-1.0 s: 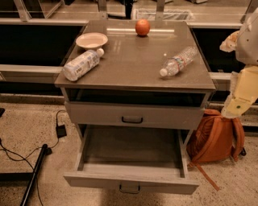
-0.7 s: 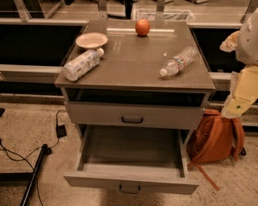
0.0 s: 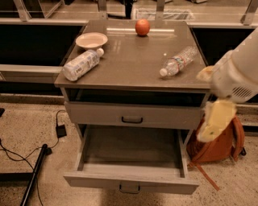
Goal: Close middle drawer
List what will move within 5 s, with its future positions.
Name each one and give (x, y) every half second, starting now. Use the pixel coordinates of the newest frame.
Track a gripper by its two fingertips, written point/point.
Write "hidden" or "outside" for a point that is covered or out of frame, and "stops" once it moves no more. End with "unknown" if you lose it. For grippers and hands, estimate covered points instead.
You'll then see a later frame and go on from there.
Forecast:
robot gripper: (198, 76)/(202, 139) (182, 109)/(191, 171) (177, 134)/(191, 195) (172, 137)/(184, 196) (156, 147)/(161, 198) (153, 150)/(158, 200) (150, 153)/(155, 202) (147, 160)/(151, 201) (146, 174)/(146, 192) (148, 178)/(148, 184) (152, 181)/(151, 183)

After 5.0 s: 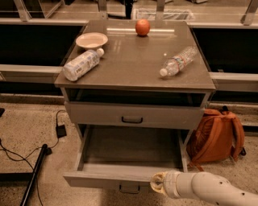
grey drawer with black handle: (131, 158) (131, 158) (131, 157) (132, 155) (132, 146) (132, 145) (132, 145) (133, 140) (133, 134) (133, 129) (133, 125)
robot gripper: (152, 181)/(151, 183) (151, 182)/(150, 185) (150, 182)/(149, 185) (148, 182)/(147, 185) (145, 177)/(144, 181) (146, 176)/(145, 180) (151, 173)/(150, 176) (151, 168)/(150, 171) (148, 162)/(147, 165) (147, 153)/(145, 156) (146, 147)/(144, 150)

